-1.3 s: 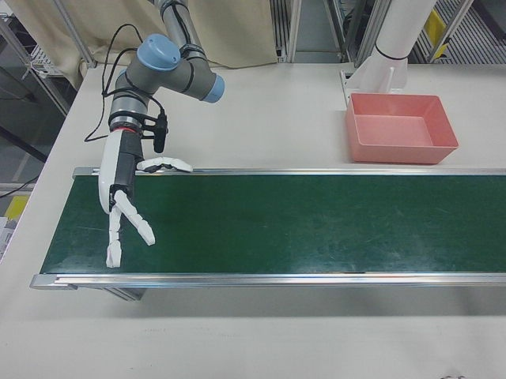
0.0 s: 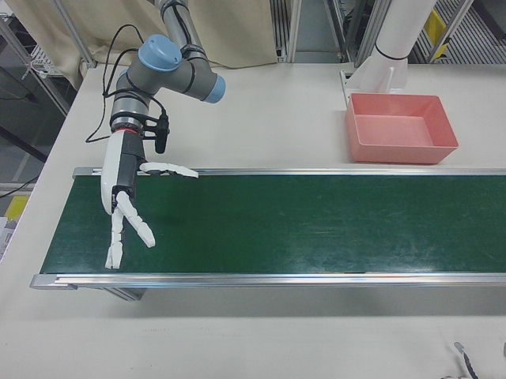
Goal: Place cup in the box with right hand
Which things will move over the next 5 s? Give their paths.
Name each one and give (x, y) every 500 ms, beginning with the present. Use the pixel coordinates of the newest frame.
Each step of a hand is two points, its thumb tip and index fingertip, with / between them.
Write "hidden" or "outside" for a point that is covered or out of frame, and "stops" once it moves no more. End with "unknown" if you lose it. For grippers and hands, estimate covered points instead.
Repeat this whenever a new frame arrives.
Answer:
blue plastic cup: hidden hidden hidden hidden (504, 225) (480, 223) (440, 220) (401, 217) (350, 216) (299, 216) (248, 216)
five-fingered robot hand: (198, 175)/(153, 246) (200, 172)/(157, 246) (202, 168)/(161, 246) (205, 166)/(166, 246) (207, 168)/(170, 246) (211, 168)/(176, 247) (216, 168)/(184, 248) (221, 167)/(192, 249) (232, 173)/(207, 251) (244, 179)/(223, 253) (256, 186)/(240, 254)

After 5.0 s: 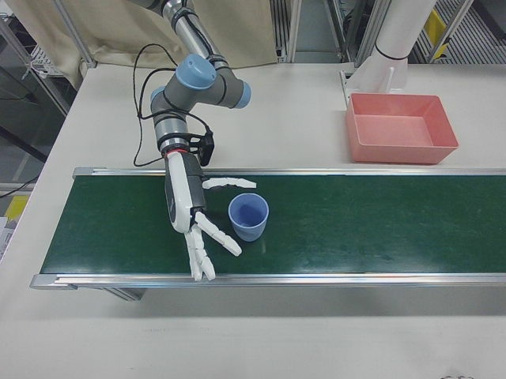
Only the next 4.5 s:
blue plastic cup: (248, 216) (228, 205) (214, 191) (317, 124) (412, 63) (423, 53) (401, 79) (375, 110) (363, 118) (361, 118)
five-fingered robot hand: (256, 186)/(240, 254) (243, 185)/(234, 234) (235, 181)/(235, 211) (335, 111)/(349, 135) (426, 45)/(454, 65) (428, 12)/(470, 62) (416, 27)/(450, 76) (401, 50)/(424, 92) (302, 112)/(304, 168) (228, 156)/(217, 223)

